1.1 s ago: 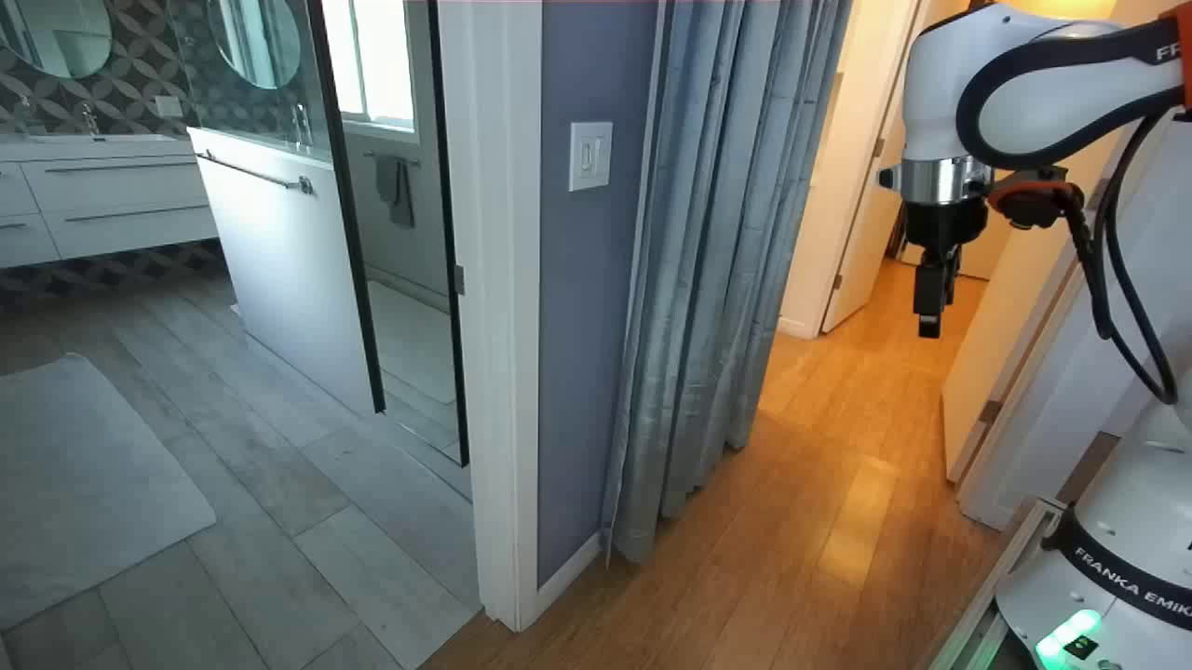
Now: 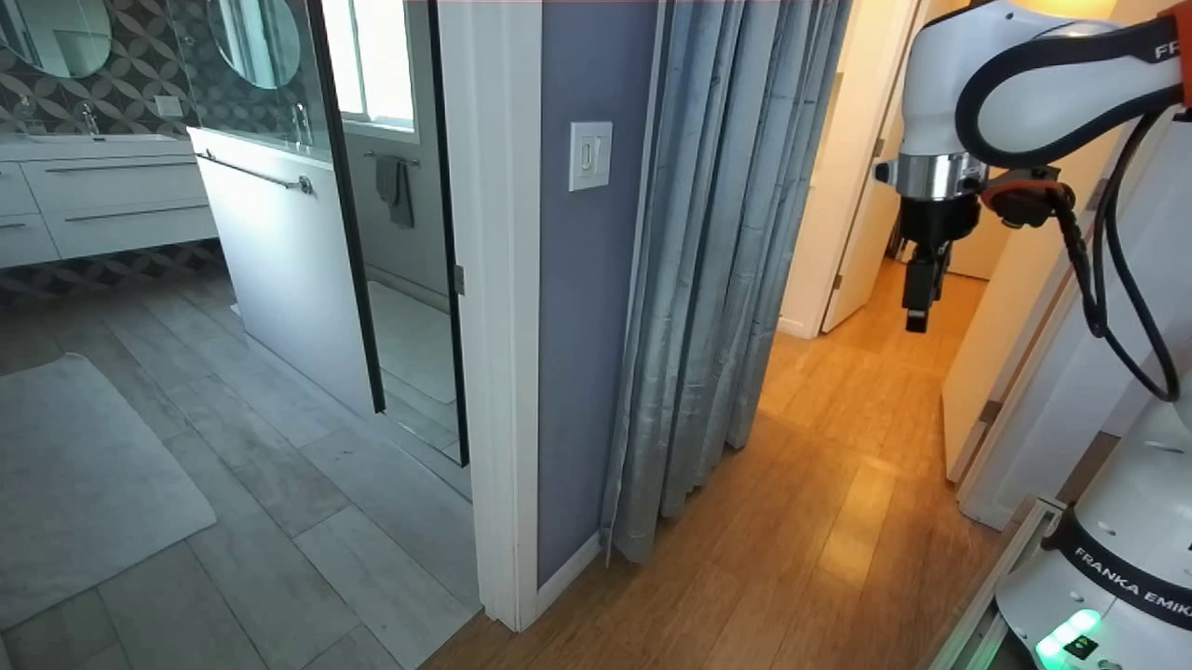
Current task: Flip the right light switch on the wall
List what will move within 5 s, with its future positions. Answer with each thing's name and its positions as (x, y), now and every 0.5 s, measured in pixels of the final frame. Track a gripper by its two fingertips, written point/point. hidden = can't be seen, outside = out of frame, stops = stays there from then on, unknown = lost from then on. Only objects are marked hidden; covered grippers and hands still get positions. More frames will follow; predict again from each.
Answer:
gripper: (926, 296)/(912, 326) (830, 252)/(807, 272) (739, 209)/(711, 217) (680, 169)/(651, 171) (678, 171)/(650, 173) (663, 149)/(634, 150) (631, 148)/(618, 148) (611, 148)/(611, 148) (604, 150)/(604, 150) (606, 161)/(606, 161) (624, 170)/(624, 170)

